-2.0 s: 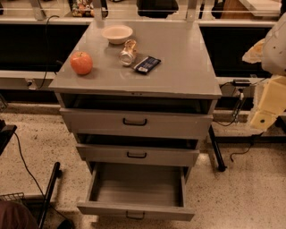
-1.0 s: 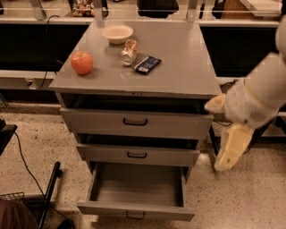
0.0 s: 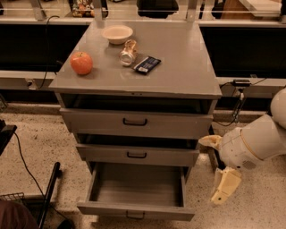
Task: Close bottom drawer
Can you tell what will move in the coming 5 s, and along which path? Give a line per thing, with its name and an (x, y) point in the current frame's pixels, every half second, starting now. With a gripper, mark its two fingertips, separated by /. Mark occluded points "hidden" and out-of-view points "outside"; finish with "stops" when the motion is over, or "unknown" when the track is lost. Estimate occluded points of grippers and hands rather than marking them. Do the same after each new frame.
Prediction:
robot gripper with yellow fingers: (199, 141)/(214, 203) (186, 163)/(200, 216) (172, 186)/(186, 227) (173, 184)/(183, 227) (174, 185)/(182, 227) (173, 189)/(182, 227) (170, 191)/(180, 227) (167, 199)/(178, 227) (165, 211)/(175, 227) (163, 222)/(173, 227) (163, 227)/(166, 227)

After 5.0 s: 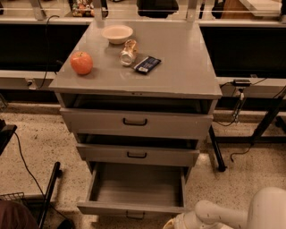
grey bottom drawer with black handle: (136, 191) (137, 189) (137, 182) (137, 181) (138, 180) (138, 178) (138, 175) (138, 174) (139, 172) stops
robot gripper with yellow fingers: (163, 227)/(166, 227) (161, 225)/(163, 226) (159, 212)/(160, 215) (158, 208)/(159, 211) (158, 204)/(159, 207) (157, 200)/(158, 202) (156, 194)/(156, 196) (156, 189)/(157, 192) (156, 184)/(157, 187) (157, 181)/(158, 185) (158, 182)/(159, 191)

